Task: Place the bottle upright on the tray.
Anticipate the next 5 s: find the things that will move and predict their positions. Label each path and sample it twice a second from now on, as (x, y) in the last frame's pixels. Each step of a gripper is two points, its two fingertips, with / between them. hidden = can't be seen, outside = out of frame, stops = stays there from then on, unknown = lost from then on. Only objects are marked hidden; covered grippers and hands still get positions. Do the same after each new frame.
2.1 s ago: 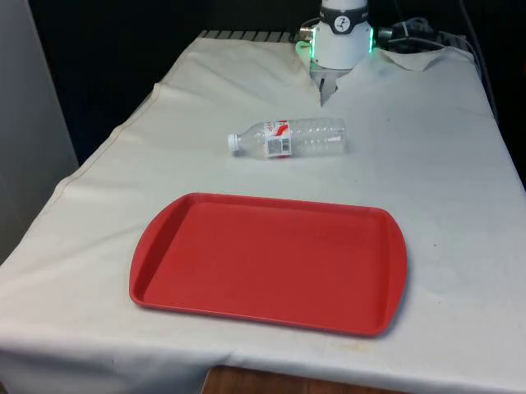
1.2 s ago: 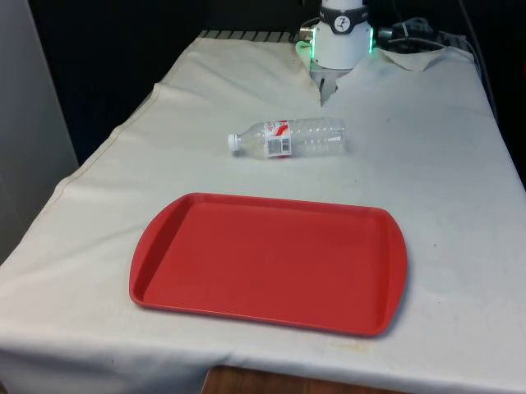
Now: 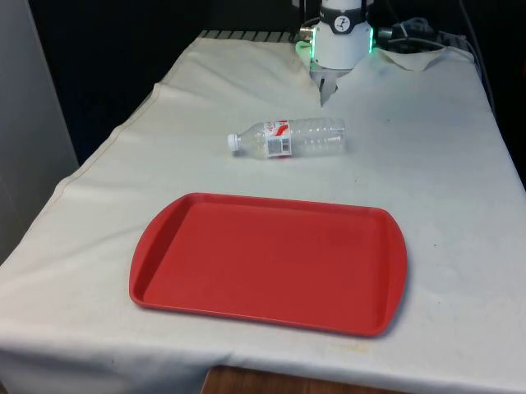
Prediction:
black two-finger gripper: (302, 22)/(363, 21) (301, 31)/(360, 31) (299, 39)/(356, 40) (299, 46)/(352, 49) (295, 53)/(347, 57) (290, 58)/(340, 64) (284, 61)/(330, 69) (277, 63)/(321, 73) (273, 66)/(315, 77) (269, 71)/(309, 83) (262, 82)/(300, 95)

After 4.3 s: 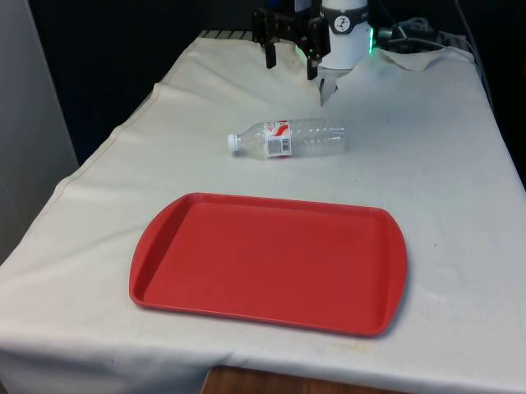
black two-finger gripper: (271, 67)/(312, 79) (265, 78)/(303, 90) (258, 88)/(294, 101) (254, 97)/(287, 111) (255, 102)/(285, 118) (258, 105)/(285, 122) (257, 107)/(280, 124) (255, 108)/(276, 126) (254, 110)/(272, 128) (253, 112)/(269, 130) (254, 115)/(268, 134)

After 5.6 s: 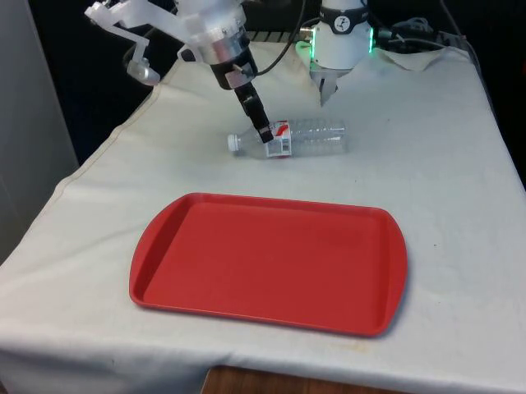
black two-finger gripper: (259, 121)/(268, 140) (264, 125)/(270, 145) (267, 128)/(270, 149) (271, 130)/(271, 152) (277, 130)/(276, 153) (279, 131)/(277, 153) (275, 133)/(274, 155) (273, 133)/(273, 156) (273, 134)/(273, 156) (273, 135)/(274, 157) (275, 134)/(275, 149)

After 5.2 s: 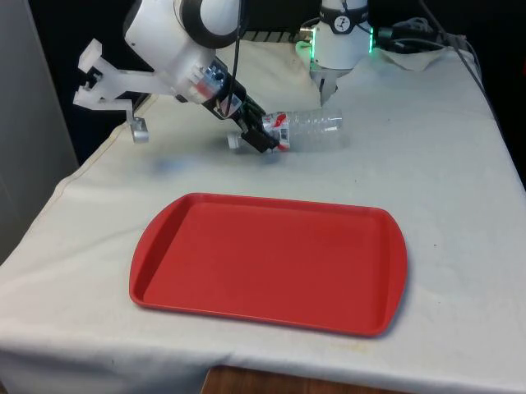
clear plastic bottle: (289, 131) (286, 131) (283, 131) (282, 127) (281, 122) (278, 117) (274, 115) (269, 113) (264, 110) (257, 106) (251, 102)
black two-finger gripper: (275, 134)/(275, 145) (271, 134)/(271, 146) (265, 134)/(265, 146) (264, 128)/(263, 142) (262, 122)/(261, 135) (258, 116)/(256, 129) (253, 112)/(251, 125) (248, 108)/(245, 121) (242, 103)/(239, 117) (236, 98)/(232, 112) (229, 93)/(225, 107)

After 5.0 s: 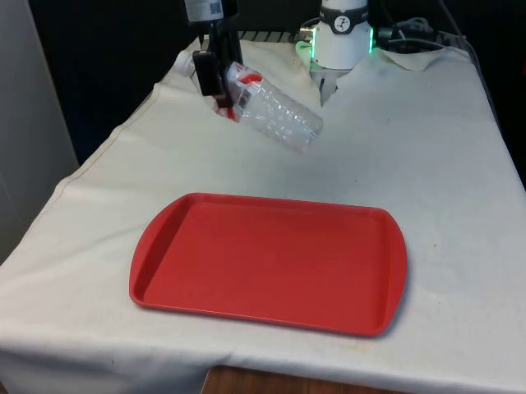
clear plastic bottle: (251, 102) (247, 102) (244, 103) (240, 110) (236, 117) (234, 126) (232, 135) (223, 141) (216, 147) (210, 152) (210, 155)
black two-finger gripper: (229, 93)/(225, 107) (226, 91)/(221, 105) (222, 91)/(217, 105) (219, 96)/(213, 111) (215, 101)/(209, 116) (214, 109)/(207, 125) (213, 119)/(206, 135) (205, 125)/(198, 141) (199, 129)/(191, 144) (192, 134)/(183, 149) (192, 135)/(183, 151)

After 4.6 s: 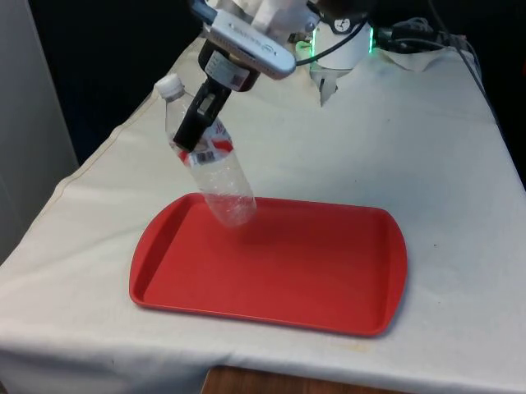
clear plastic bottle: (209, 154) (210, 156) (221, 168) (227, 176) (232, 183) (238, 190) (239, 190) stops
black two-finger gripper: (191, 135)/(182, 150) (192, 135)/(183, 151) (205, 148)/(197, 163) (212, 155)/(204, 171) (219, 163)/(210, 178) (225, 170)/(217, 185) (227, 169)/(218, 185) (228, 168)/(220, 184) stops

